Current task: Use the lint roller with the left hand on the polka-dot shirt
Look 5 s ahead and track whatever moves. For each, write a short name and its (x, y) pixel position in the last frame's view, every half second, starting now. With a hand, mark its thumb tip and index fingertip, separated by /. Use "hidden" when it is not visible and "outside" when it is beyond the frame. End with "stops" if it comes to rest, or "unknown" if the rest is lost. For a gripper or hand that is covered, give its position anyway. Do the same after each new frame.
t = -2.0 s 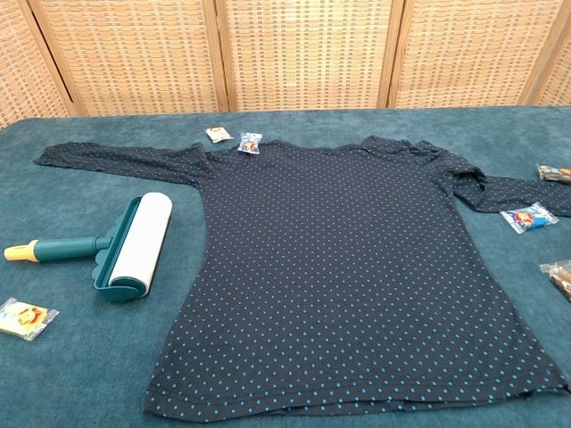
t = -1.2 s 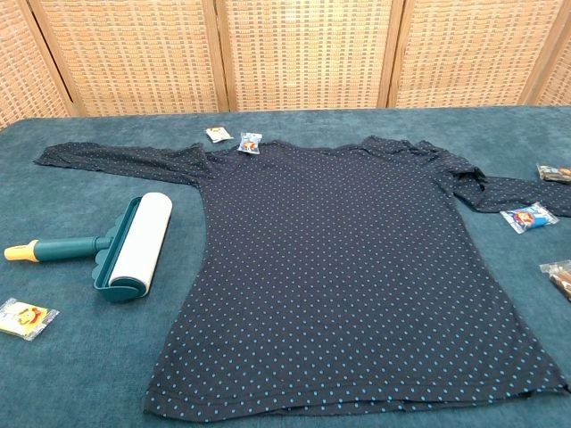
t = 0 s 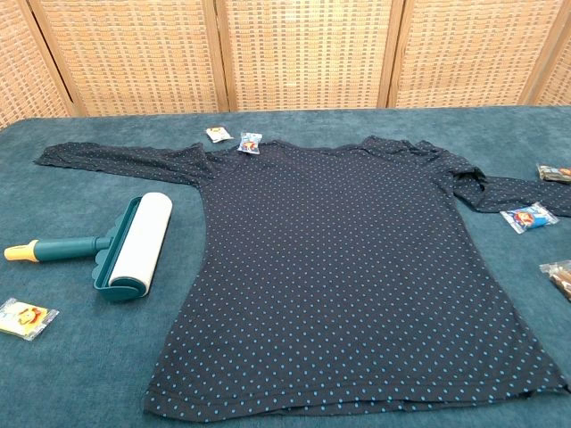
teal lint roller: (116, 247) (116, 247) (116, 247) (116, 247) (116, 247) (116, 247) (115, 248) (121, 246) (119, 218) (146, 189) (202, 192)
left robot hand: outside (0, 187)/(11, 121) (8, 207)/(23, 175) (21, 221)/(32, 209) (31, 241)/(37, 218) (54, 250)/(57, 226) (59, 262)/(62, 239) (66, 266)/(69, 244) (59, 232)/(64, 210) (83, 196)/(91, 174) (141, 193)/(150, 172)

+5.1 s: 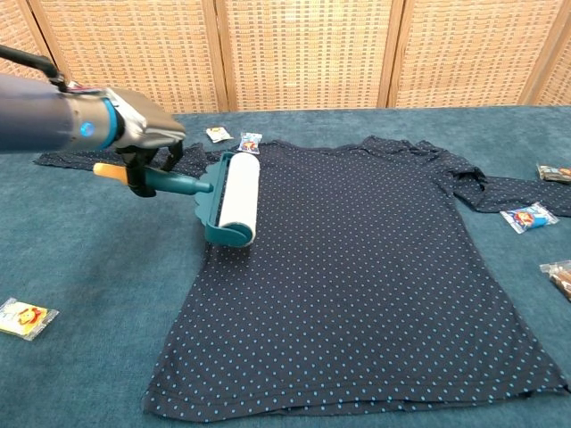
teal lint roller: (214, 194) (216, 202) (231, 218) (269, 218) (307, 218) (257, 219) (242, 219) (266, 219) (319, 227) (277, 226) (216, 218)
left robot hand: (154, 193)/(162, 174) (156, 194)/(165, 175) (174, 210)/(183, 190) (211, 212)/(219, 193) (248, 215)/(257, 195) (197, 213)/(207, 194) (183, 212)/(194, 192) (206, 215)/(216, 195) (255, 228)/(264, 207) (217, 221)/(227, 202) (154, 215)/(164, 193)

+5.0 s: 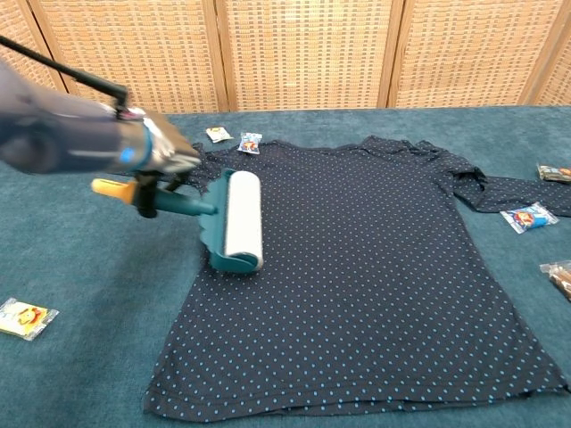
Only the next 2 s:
teal lint roller: (216, 218) (170, 188) (130, 203) (125, 221) (126, 223)
left robot hand: (154, 215)/(164, 193) (103, 196)/(112, 172) (63, 211)/(89, 167) (59, 216)/(106, 133) (62, 207)/(100, 109)

